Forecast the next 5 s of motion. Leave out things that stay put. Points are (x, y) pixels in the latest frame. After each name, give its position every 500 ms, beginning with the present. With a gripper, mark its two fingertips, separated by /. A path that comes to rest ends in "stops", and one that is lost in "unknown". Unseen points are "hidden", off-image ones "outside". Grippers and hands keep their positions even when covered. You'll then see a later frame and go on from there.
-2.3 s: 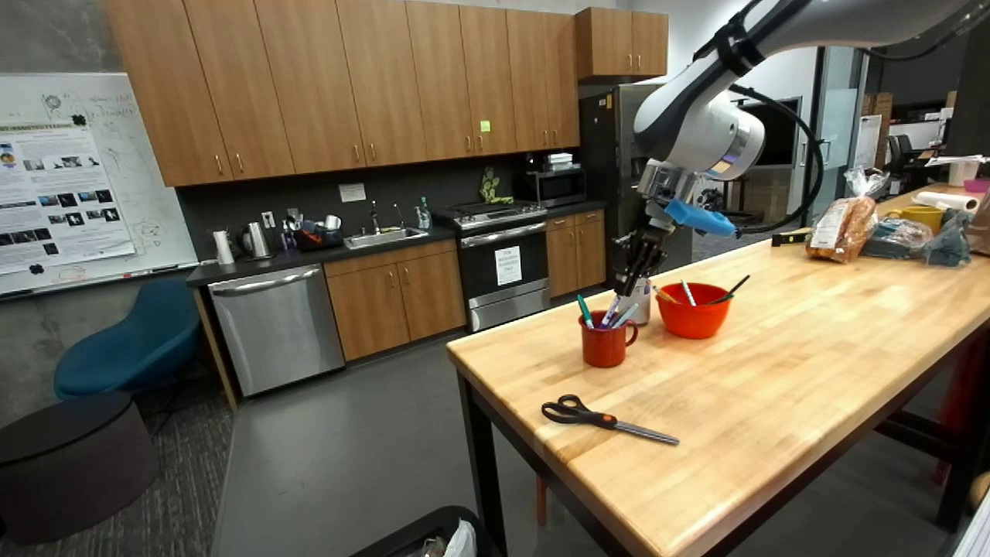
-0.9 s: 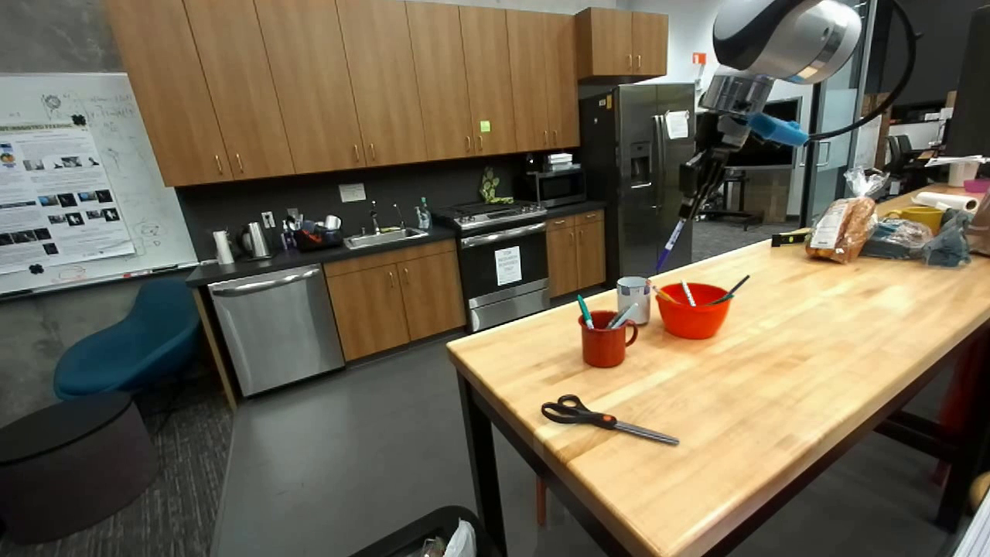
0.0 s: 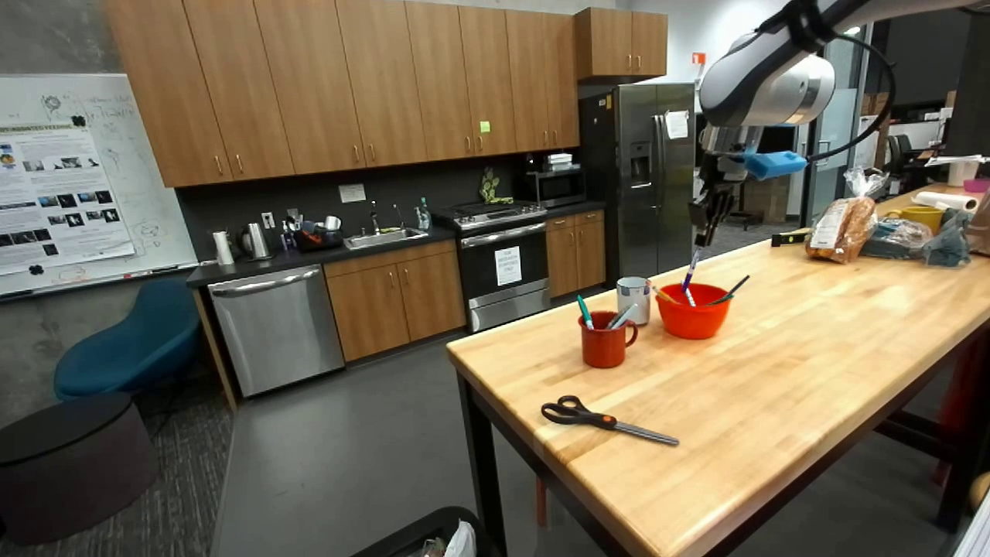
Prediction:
blue-capped marker: (691, 271) (696, 284) (697, 296) stops
gripper: (704, 246)/(701, 247) (707, 262)/(702, 264) (707, 255)/(689, 261) (691, 255)/(668, 261) (690, 268)/(668, 272) (676, 289)/(653, 294) (652, 301)/(630, 309) (641, 314)/(617, 320) (627, 325)/(611, 330) (619, 326)/(616, 326) (626, 313)/(623, 314)

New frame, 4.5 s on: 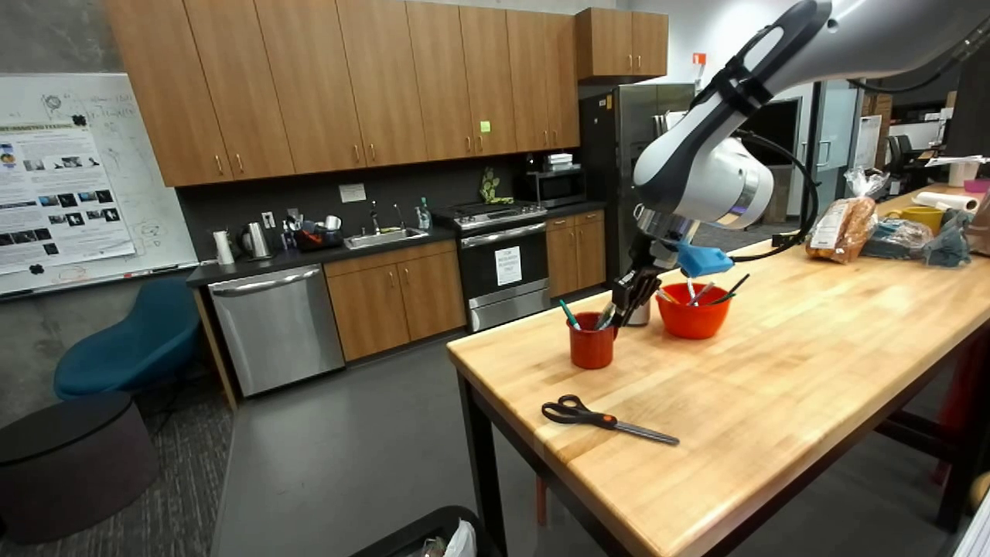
gray marker with green cap: (605, 322) (607, 318) (625, 300) (665, 271) (695, 258) (705, 270) (708, 291) (710, 297) stops
gripper: (619, 326)/(616, 327) (625, 314)/(622, 315) (652, 284)/(649, 286) (691, 253)/(689, 254) (723, 234)/(721, 236) (724, 257)/(722, 259) (718, 272)/(714, 276) (701, 255)/(689, 267) (669, 254)/(654, 272) (654, 272)/(641, 293) (646, 293)/(635, 318)

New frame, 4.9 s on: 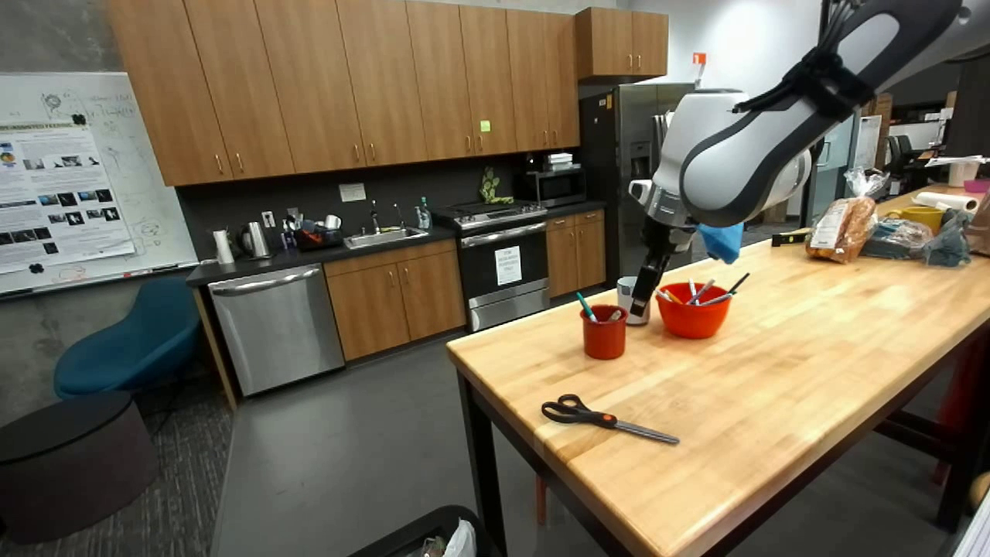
black-capped marker: (608, 328) (608, 328) (608, 328) (607, 326) (609, 310) (624, 284) (670, 243) (693, 260) (701, 283) (696, 295) (695, 297)
gripper: (647, 291)/(636, 315) (630, 303)/(620, 329) (615, 307)/(607, 325) (613, 313)/(610, 318) (611, 302)/(609, 307) (633, 264)/(630, 269) (677, 224)/(674, 228) (705, 237)/(703, 240) (705, 268)/(703, 271) (694, 263)/(687, 272) (668, 257)/(661, 277)

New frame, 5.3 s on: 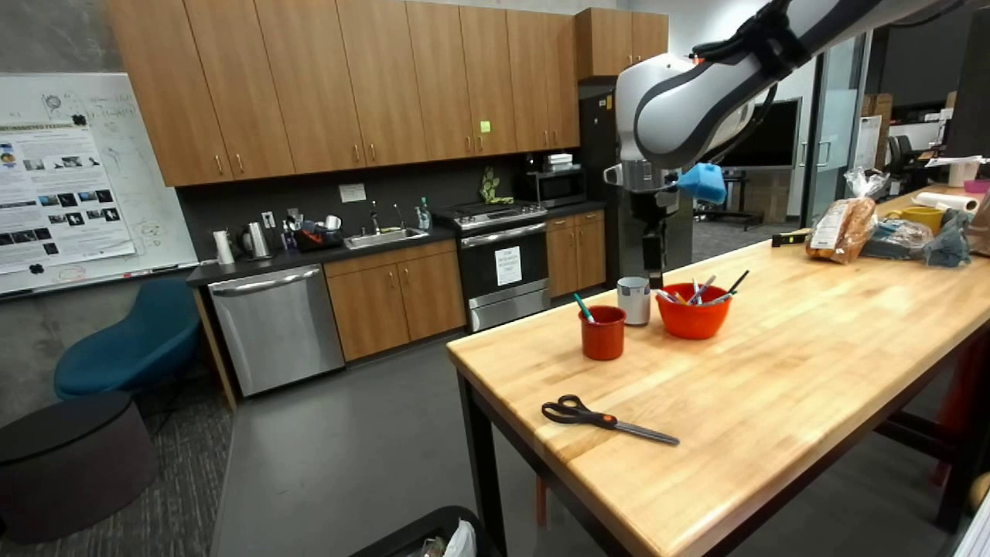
teal and white marker: (589, 316) (589, 316) (589, 316) (589, 316) (589, 317) (591, 316) (600, 306) (620, 270) (644, 248) (666, 258) (681, 278)
gripper: (660, 266)/(657, 288) (645, 272)/(642, 295) (612, 278)/(607, 300) (597, 295)/(588, 315) (586, 301)/(577, 320) (583, 309)/(579, 317) (583, 298)/(581, 301) (598, 253)/(597, 255) (626, 219)/(625, 221) (657, 239)/(656, 241) (669, 259)/(669, 261)

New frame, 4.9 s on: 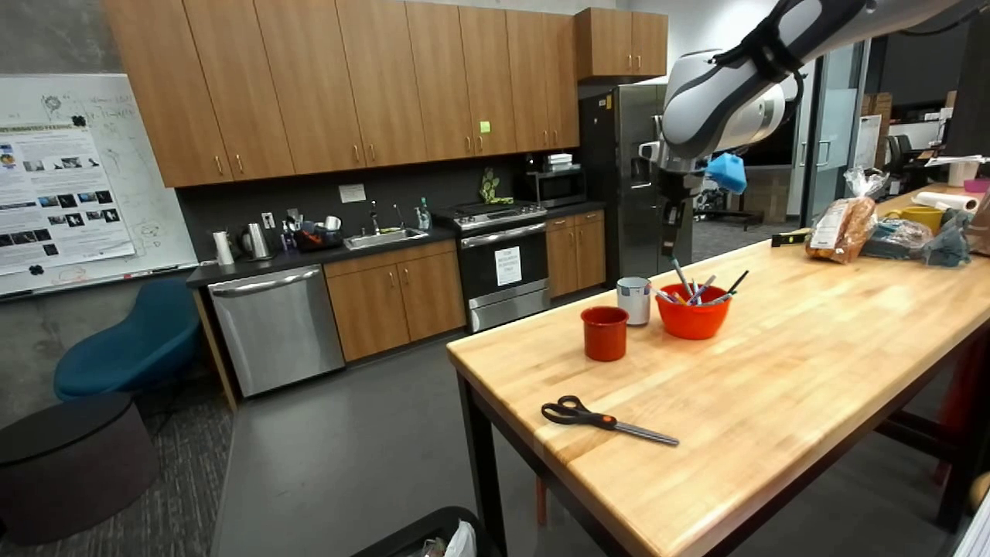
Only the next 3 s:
teal and white marker: (681, 275) (682, 285) stops
gripper: (667, 253)/(667, 256) (672, 273)/(671, 276) (677, 284)/(676, 287) (676, 270)/(672, 284) (686, 251)/(679, 269) (706, 245)/(694, 261) (730, 241)/(714, 257)

